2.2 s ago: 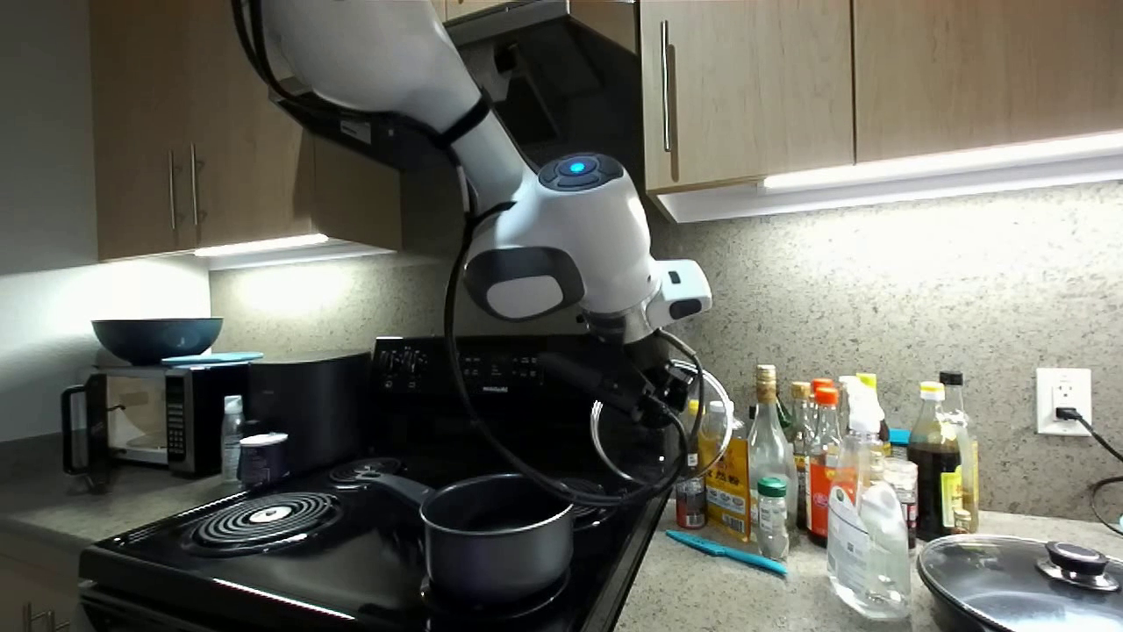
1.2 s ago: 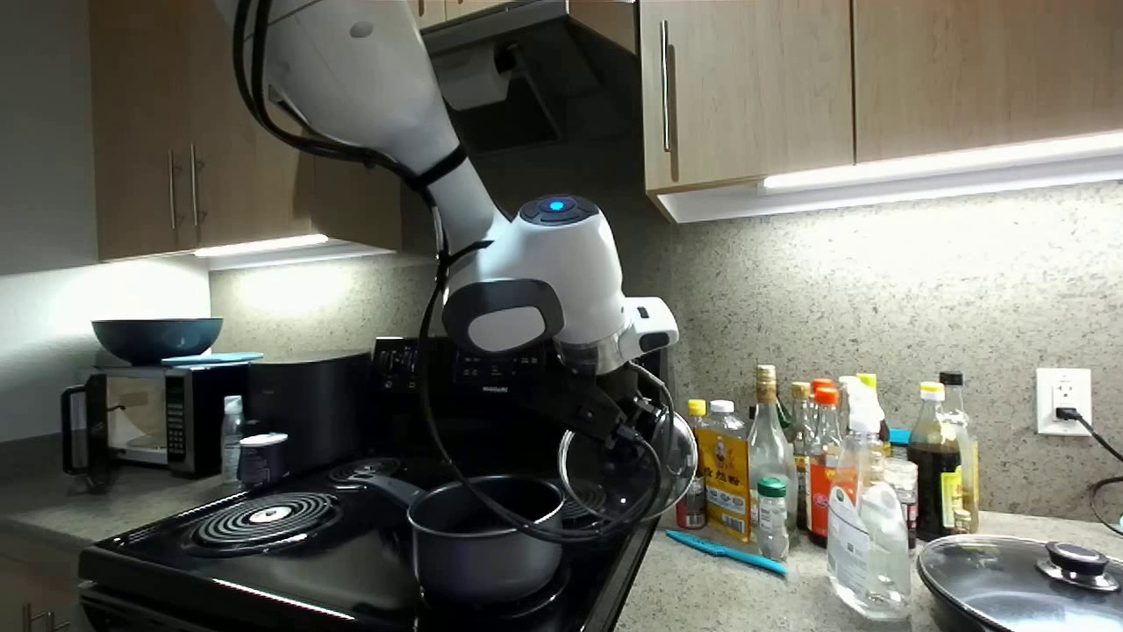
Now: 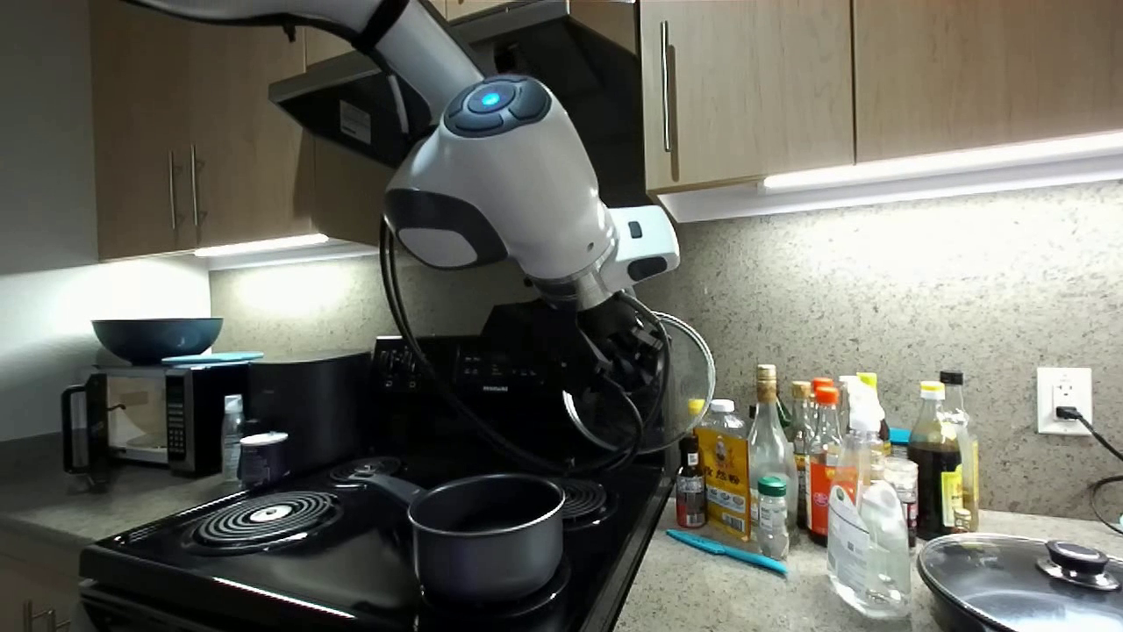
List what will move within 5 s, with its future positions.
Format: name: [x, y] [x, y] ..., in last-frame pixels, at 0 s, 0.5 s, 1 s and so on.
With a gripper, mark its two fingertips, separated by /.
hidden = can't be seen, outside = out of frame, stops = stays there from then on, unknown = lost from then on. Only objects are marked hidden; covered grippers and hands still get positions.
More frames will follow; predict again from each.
glass lid with black knob: [639, 383] [668, 423] [628, 448] [585, 463] [542, 479] [540, 489] [511, 446] [449, 478] [387, 510] [382, 513] [378, 489]
dark grey saucepan: [483, 535] [483, 535] [483, 535] [452, 530] [421, 525] stops
gripper: [646, 377]/[618, 362] [670, 419]/[643, 397] [635, 442]/[607, 423] [572, 456]/[542, 445] [555, 459]/[525, 452] [556, 474]/[526, 467] [523, 430]/[495, 422] [455, 423]/[425, 424] [380, 485]/[348, 497] [389, 483]/[358, 498] [382, 464]/[353, 477]

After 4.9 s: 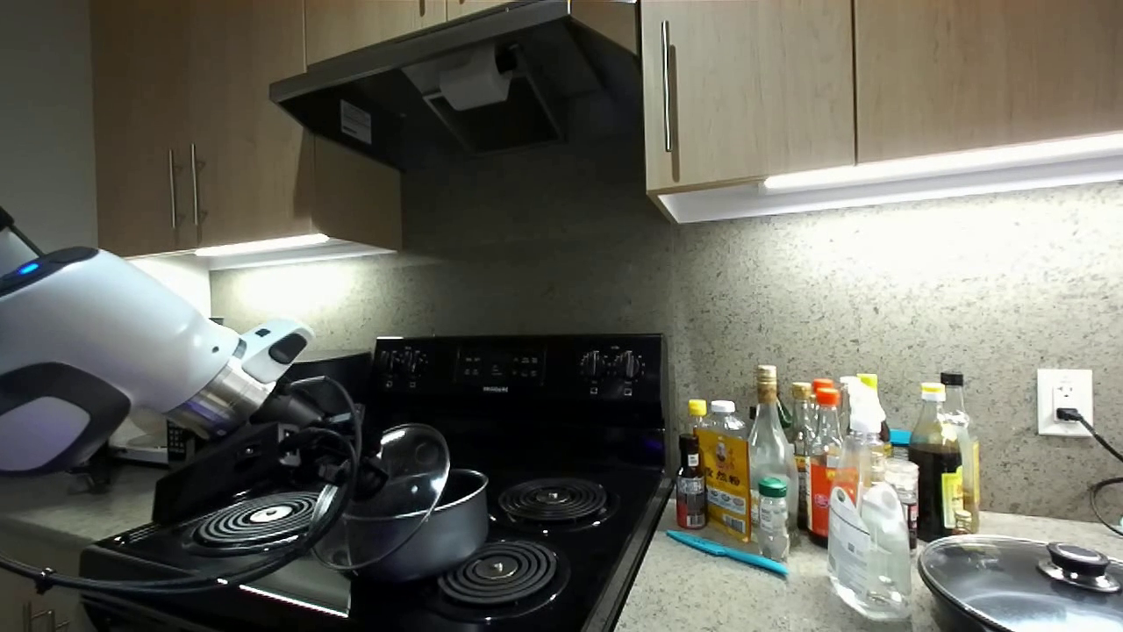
glass lid with black knob: [381, 497] [363, 441] [367, 432] [406, 475] [374, 453] [345, 418] [365, 403] [385, 388] [403, 403] [413, 444] [420, 469]
gripper: [385, 470]/[355, 483] [364, 416]/[337, 431] [367, 406]/[340, 421] [410, 450]/[383, 465] [370, 434]/[343, 448] [342, 384]/[316, 394] [347, 373]/[322, 382] [374, 374]/[349, 380] [412, 374]/[388, 376] [422, 439]/[398, 435] [424, 446]/[400, 442]

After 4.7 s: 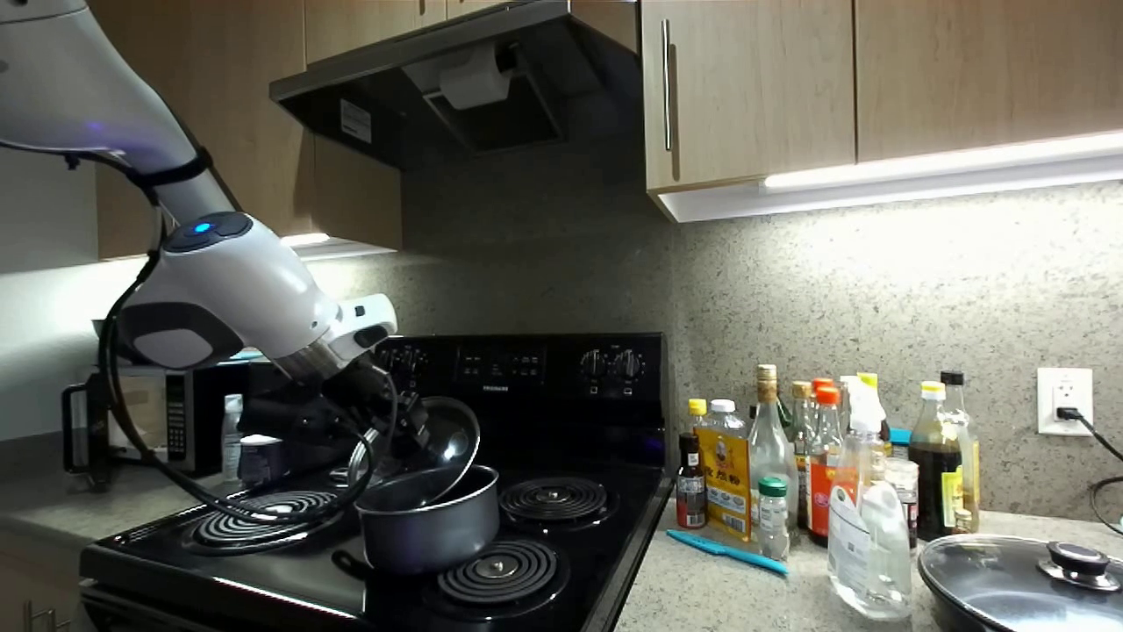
glass lid with black knob: [414, 455] [426, 481] [433, 483] [442, 482] [472, 465] [478, 458] [444, 473] [429, 476] [430, 485] [433, 480] [429, 467]
gripper: [421, 439]/[398, 435] [433, 471]/[409, 467] [442, 471]/[418, 467] [447, 469]/[423, 465] [479, 448]/[456, 443] [484, 440]/[461, 435] [452, 462]/[428, 458] [435, 446]/[412, 441] [437, 476]/[414, 469] [439, 470]/[417, 462] [440, 456]/[418, 449]

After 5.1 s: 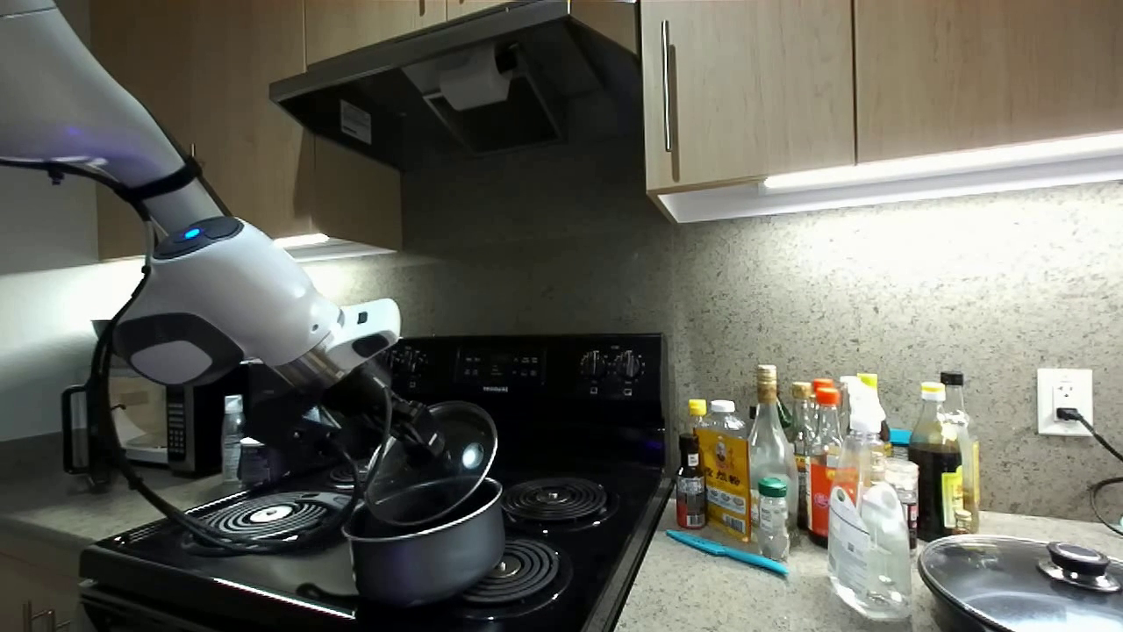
glass lid with black knob: [428, 463] [408, 403] [396, 408] [395, 480] [393, 483] [400, 486] [393, 486] [390, 486] [387, 485] [370, 488] [376, 479]
dark grey saucepan: [423, 537] [423, 537] [415, 537] [394, 541] [391, 541] [391, 541] [382, 539] [380, 539] [378, 539] [361, 536] [361, 535]
gripper: [436, 448]/[415, 441] [404, 358]/[381, 355] [398, 397]/[375, 393] [401, 466]/[379, 459] [401, 466]/[379, 459] [404, 481]/[382, 471] [398, 479]/[377, 469] [400, 481]/[379, 470] [398, 481]/[378, 469] [379, 480]/[359, 465] [385, 473]/[365, 458]

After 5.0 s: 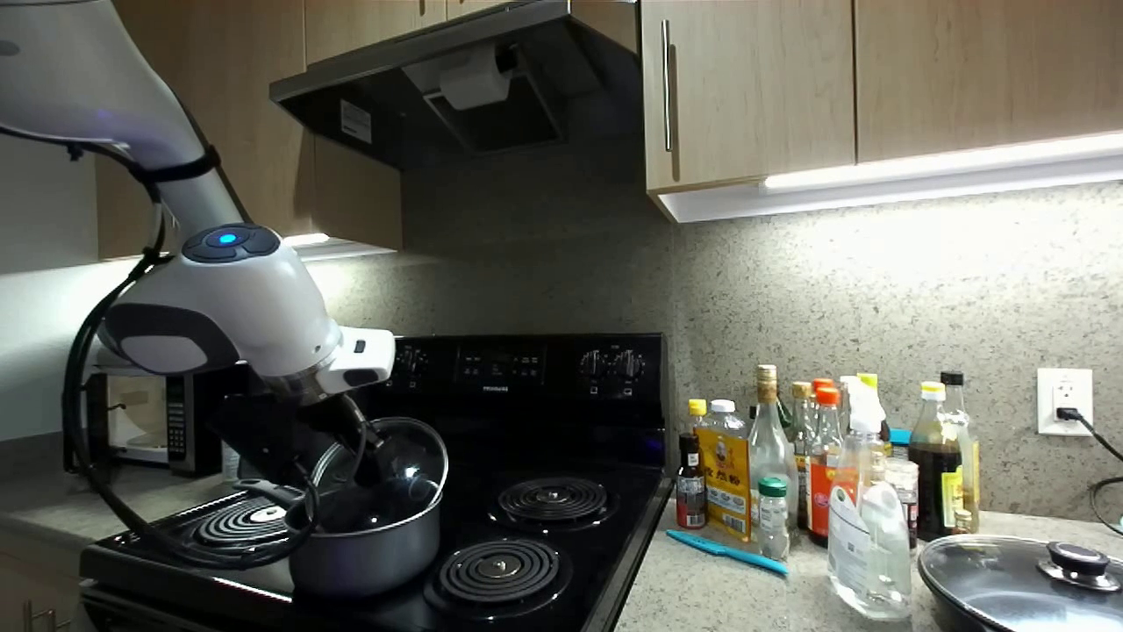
glass lid with black knob: [376, 479] [371, 489] [367, 487] [363, 485] [356, 449] [350, 410] [346, 389] [343, 377] [339, 368] stops
gripper: [385, 473]/[365, 458] [378, 480]/[358, 468] [371, 468]/[349, 458] [373, 476]/[351, 465] [363, 438]/[340, 429] [353, 396]/[328, 390] [350, 387]/[325, 382] [344, 362]/[319, 359] [345, 363]/[319, 360] [327, 324]/[301, 322] [328, 331]/[301, 329]

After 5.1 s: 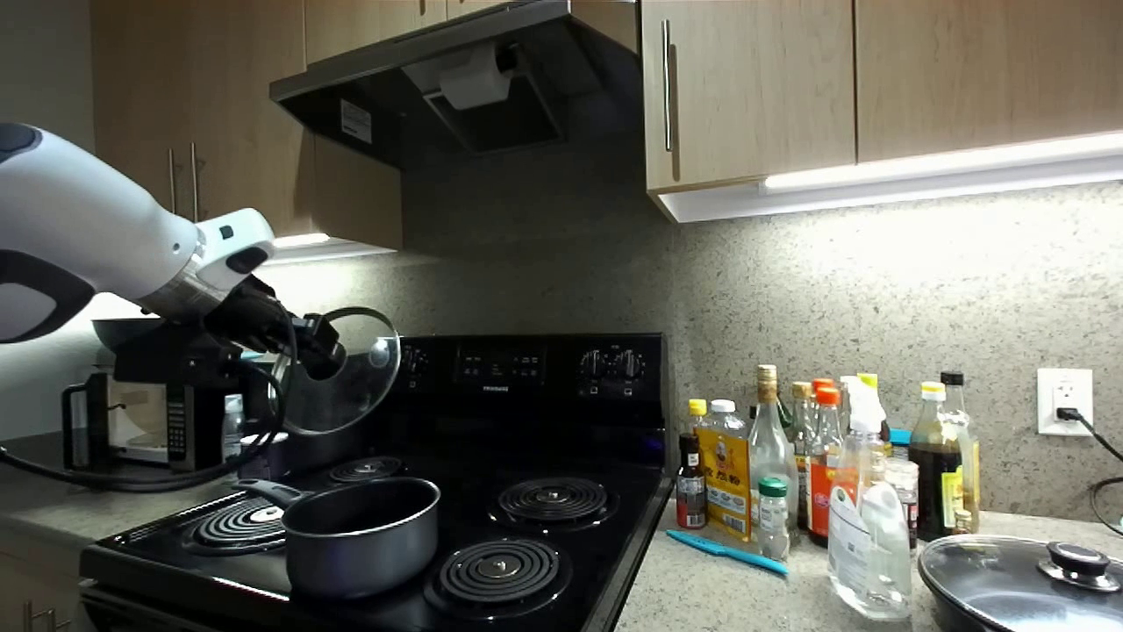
glass lid with black knob: [335, 370] [368, 435] [363, 455] [385, 486] [390, 483] [406, 483] [406, 487] [398, 494] stops
dark grey saucepan: [360, 535] [360, 535] [360, 535] [383, 532] [390, 537] stops
gripper: [337, 356]/[311, 355] [372, 420]/[347, 419] [368, 439]/[342, 437] [386, 478]/[362, 473] [392, 476]/[367, 471] [410, 478]/[386, 474] [414, 469]/[389, 464] [414, 465]/[380, 458] [414, 465]/[380, 458] [425, 463]/[382, 453] [432, 463]/[389, 452]

